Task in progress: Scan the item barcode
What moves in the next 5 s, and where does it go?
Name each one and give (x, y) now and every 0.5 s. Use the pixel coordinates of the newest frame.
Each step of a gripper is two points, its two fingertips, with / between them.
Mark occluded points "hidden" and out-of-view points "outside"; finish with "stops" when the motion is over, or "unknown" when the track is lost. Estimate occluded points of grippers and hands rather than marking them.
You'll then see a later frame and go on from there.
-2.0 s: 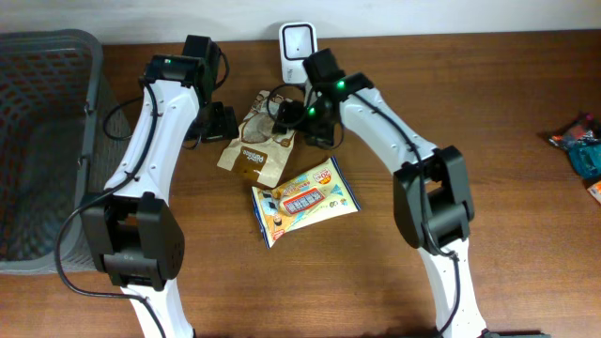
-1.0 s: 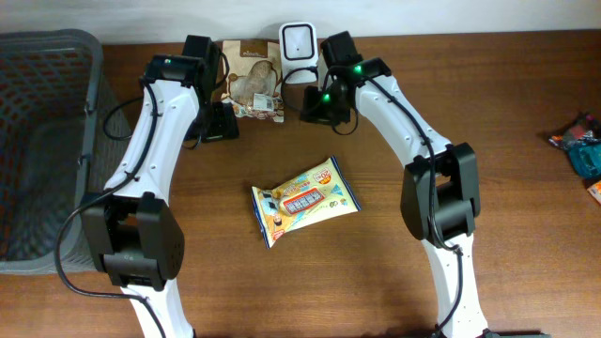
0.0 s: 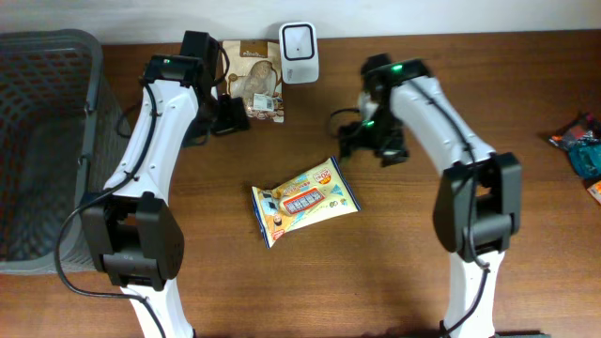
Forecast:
yellow wipes packet: (304, 201) (303, 201) (298, 197) (309, 177) (309, 176) (316, 165) (320, 165) (325, 163) (314, 155) (303, 153) (305, 152)
robot's left gripper: (194, 140)/(238, 129) (278, 210)/(278, 210) (268, 196)/(268, 196) (263, 150)/(263, 150) (265, 189)/(265, 189) (279, 158)/(279, 158) (272, 146)/(272, 146) (311, 174)/(311, 174) (277, 160)/(277, 160) (269, 130)/(269, 130) (257, 148)/(257, 148)
robot's right gripper: (340, 164)/(377, 166) (360, 170)/(360, 170) (331, 188)/(331, 188) (351, 151)/(351, 151) (326, 185)/(326, 185) (344, 147)/(344, 147) (345, 155)/(345, 155) (388, 142)/(388, 142) (390, 146)/(391, 146) (325, 136)/(325, 136) (335, 148)/(335, 148)

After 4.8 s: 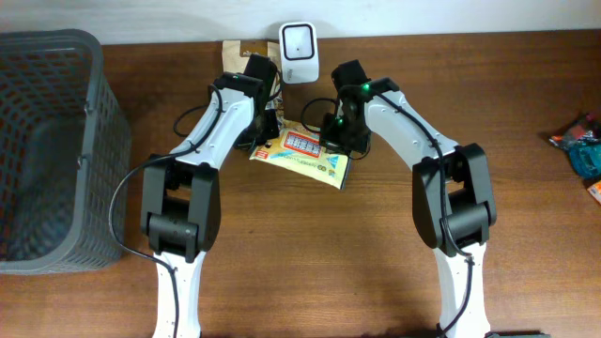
yellow wipes packet: (301, 152) (311, 152) (320, 151) (324, 148) (328, 146) (334, 143) (348, 142) (336, 151) (331, 155) stops
robot's left gripper: (258, 143)/(258, 143) (256, 151)/(256, 151) (295, 151)/(295, 151) (228, 131)/(267, 127) (221, 139)/(262, 134) (221, 137)/(263, 132) (222, 135)/(263, 130) (202, 141)/(244, 133) (297, 147)/(297, 147) (248, 138)/(251, 137) (198, 134)/(239, 121)
robot's right gripper: (329, 151)/(329, 151) (353, 145)/(353, 145) (341, 150)/(341, 150) (353, 133)/(391, 140) (339, 142)/(361, 145) (397, 99)/(397, 99) (393, 105)/(393, 105) (297, 120)/(341, 120) (349, 155)/(351, 155) (366, 128)/(395, 130) (355, 149)/(388, 152)

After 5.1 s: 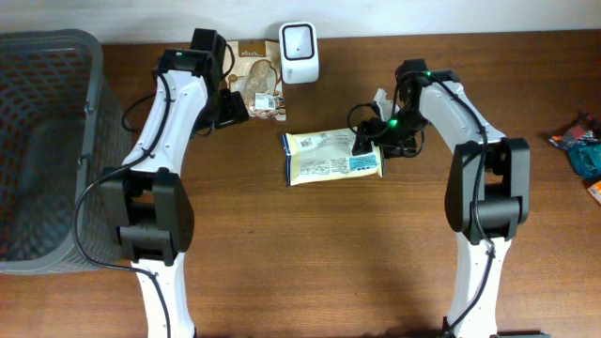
yellow wipes packet: (333, 156) (342, 151) (378, 141) (319, 164) (320, 152) (325, 143) (340, 151) (344, 153) (346, 153) (349, 155) (286, 174)
robot's left gripper: (195, 136)/(237, 122) (196, 136)/(238, 122) (196, 136)/(238, 122) (196, 136)/(238, 122) (260, 129)/(260, 128) (321, 143)/(321, 143) (299, 121)/(299, 121) (180, 124)/(215, 101) (173, 132)/(209, 109) stops
robot's right gripper: (356, 153)/(381, 156) (379, 143)/(379, 143) (399, 121)/(399, 121) (346, 148)/(347, 148) (350, 134)/(350, 134) (317, 124)/(334, 126) (322, 103)/(337, 104) (305, 148)/(336, 129) (292, 164)/(317, 141) (306, 144)/(306, 144) (310, 131)/(313, 131)

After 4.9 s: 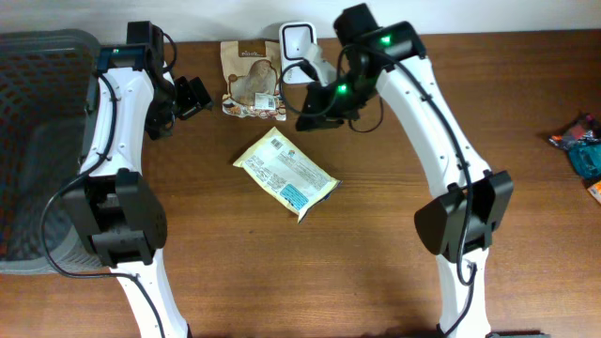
yellow wipes packet: (286, 174) (286, 174) (289, 174) (344, 162) (363, 155) (369, 149) (349, 154) (329, 160) (334, 163) stops
robot's left gripper: (172, 133)/(209, 109) (172, 133)/(208, 109) (172, 133)/(208, 109) (172, 133)/(208, 109) (172, 133)/(208, 109) (172, 133)/(208, 109) (172, 133)/(208, 109) (171, 133)/(208, 109) (171, 133)/(208, 109) (173, 127)/(209, 103) (293, 121)/(293, 121)
robot's right gripper: (296, 129)/(296, 129) (318, 185)/(353, 177) (317, 183)/(317, 183) (375, 127)/(376, 127) (322, 171)/(357, 149) (356, 159)/(357, 159) (298, 148)/(298, 148) (365, 159)/(382, 167) (337, 165)/(346, 164) (353, 159)/(384, 158) (351, 178)/(351, 178)

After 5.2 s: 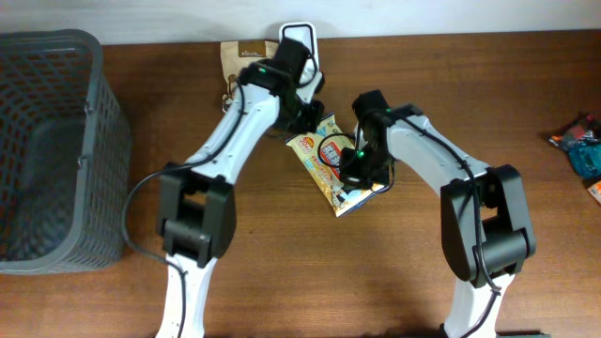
yellow wipes packet: (336, 164) (325, 159) (320, 157) (320, 157) (315, 143) (302, 49) (310, 51) (426, 67) hidden hidden hidden
robot's left gripper: (312, 127)/(312, 127) (279, 159)/(279, 159) (214, 143)/(255, 135) (205, 144)/(246, 134) stops
robot's right gripper: (346, 188)/(346, 188) (368, 170)/(369, 170) (332, 139)/(367, 132) (316, 173)/(315, 136) (316, 155)/(316, 150) (303, 41)/(304, 41) (315, 54)/(315, 54) (387, 20)/(387, 20) outside outside (565, 90)/(592, 129)

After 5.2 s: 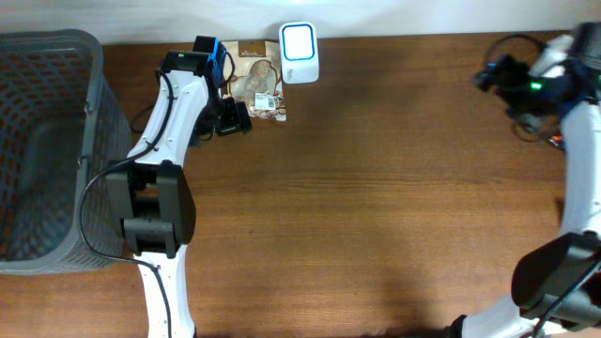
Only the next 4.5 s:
brown and beige pouch: (253, 81) (253, 81) (257, 95) (303, 157) (318, 183) (314, 186) (309, 193) (303, 197) (300, 193) (306, 188)
robot's left gripper: (202, 145)/(243, 133) (224, 112)/(259, 98) (244, 122)/(247, 121) (269, 199)/(308, 201) (212, 138)/(251, 123) stops
robot's right gripper: (466, 78)/(498, 106) (446, 84)/(485, 106) (438, 96)/(476, 117) (409, 101)/(443, 121) (343, 158)/(379, 169) (334, 158)/(369, 174) (350, 167)/(350, 168) (304, 204)/(340, 201) (315, 196)/(315, 196) (387, 131)/(387, 131)

